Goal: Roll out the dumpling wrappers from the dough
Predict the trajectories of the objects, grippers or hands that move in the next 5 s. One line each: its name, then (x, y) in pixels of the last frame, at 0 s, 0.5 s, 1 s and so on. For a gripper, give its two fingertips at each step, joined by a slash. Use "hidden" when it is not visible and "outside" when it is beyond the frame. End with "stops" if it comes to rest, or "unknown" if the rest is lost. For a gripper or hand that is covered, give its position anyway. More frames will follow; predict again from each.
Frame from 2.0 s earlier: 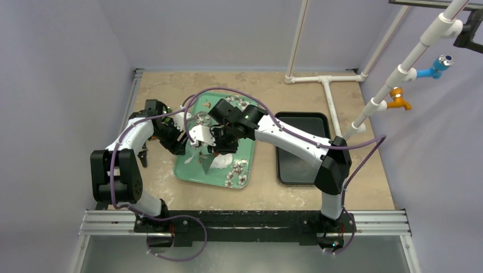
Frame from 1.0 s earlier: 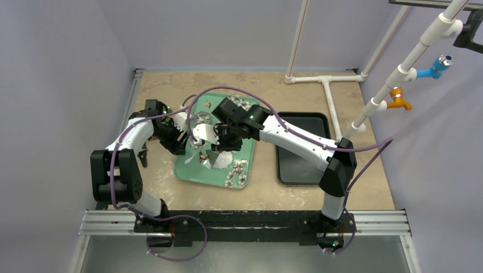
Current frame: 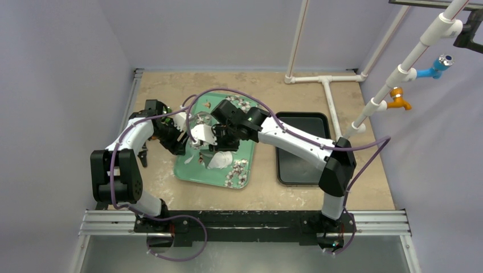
metal scraper with wooden handle: (210, 155) (215, 157) (215, 156) (213, 156) (209, 152) (203, 149) (204, 139) (225, 140) (241, 147) (236, 155) (230, 159)
right gripper: (213, 146)/(218, 152) (218, 148)/(223, 153) (218, 148)/(224, 153) (216, 147)/(222, 153) (214, 146)/(219, 151) (209, 143)/(213, 149) (210, 134)/(214, 140) (231, 135)/(236, 142) (243, 141)/(249, 148) (236, 149)/(243, 156) (230, 153)/(237, 160)

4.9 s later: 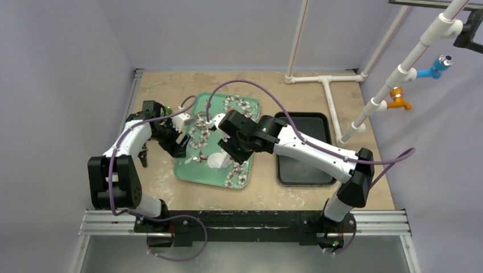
metal scraper with wooden handle: (229, 159) (232, 161) (226, 167) (221, 168) (220, 170) (222, 170) (221, 171) (222, 170) (225, 168) (229, 165) (235, 162)
white dough scrap: (228, 155) (228, 155) (228, 155) hidden hidden (227, 154) (227, 154) (227, 154) (227, 154) (230, 152) (235, 149)
right gripper: (229, 152)/(237, 160) (232, 155)/(239, 161) (228, 158)/(235, 164) (226, 159)/(233, 165) (225, 160)/(232, 165) (227, 160)/(233, 164) (227, 160)/(233, 165) (228, 159)/(234, 164) (231, 157)/(237, 162) (235, 156)/(241, 161) (240, 154)/(246, 159)

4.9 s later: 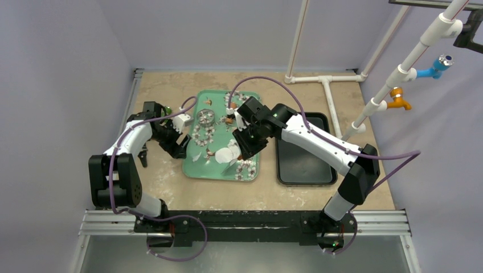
metal scraper with wooden handle: (234, 162) (238, 160) (239, 160) (239, 159) (242, 155) (248, 148) (247, 139) (246, 136) (248, 137) (251, 140) (249, 142)
white dough scrap: (235, 149) (239, 146) (239, 146) (240, 145) (240, 143) (240, 141) (238, 139) stops
left gripper: (184, 158)/(190, 138) (188, 161)/(198, 144) (193, 159)/(204, 141) (194, 155)/(207, 139) (193, 153)/(208, 138) (192, 151)/(207, 138) stops
right gripper: (240, 154)/(246, 159) (244, 152)/(250, 157) (244, 152)/(250, 157) (244, 152)/(250, 156) (247, 148)/(253, 153) (251, 142)/(257, 147) (250, 134)/(256, 139) (247, 130)/(253, 134) (251, 132)/(257, 136) (254, 137)/(260, 141) (252, 139)/(258, 144)

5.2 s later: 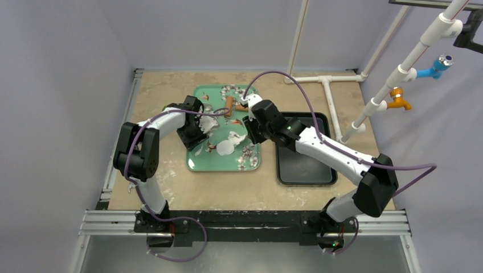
metal scraper with wooden handle: (248, 141) (246, 138) (246, 136) (246, 134) (244, 131) (243, 126) (241, 118) (238, 111) (240, 108) stops
round dough wrapper: (225, 148) (224, 146) (224, 144) (223, 142) (223, 141) stops
white dough scrap: (236, 138) (236, 136) (235, 133) (235, 132) (234, 130) (232, 125) (231, 119) (229, 114) (233, 112) stops
wooden dough roller: (240, 108) (239, 106) (238, 104) (237, 102) (236, 101) stops
right gripper: (250, 139)/(256, 143) (249, 137)/(255, 143) (250, 136)/(254, 143) (249, 135)/(253, 144) (248, 133)/(251, 142) (246, 127)/(249, 137) (244, 119)/(247, 128) (241, 112)/(246, 120) (243, 108)/(248, 116) stops

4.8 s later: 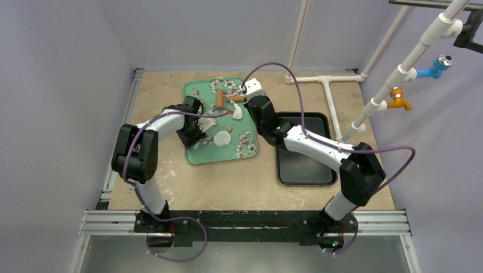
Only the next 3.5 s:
left gripper: (189, 147)/(205, 134) (192, 145)/(207, 132) (196, 143)/(208, 130) (200, 141)/(210, 128) (203, 139)/(211, 126) (207, 136)/(212, 124) (211, 134)/(214, 122) (214, 132)/(215, 120)
right gripper: (246, 106)/(251, 113) (246, 108)/(253, 116) (246, 110)/(255, 120) (246, 112)/(257, 123) (246, 114)/(259, 126) (247, 116)/(261, 130) (247, 118)/(263, 133) (247, 120)/(265, 136)

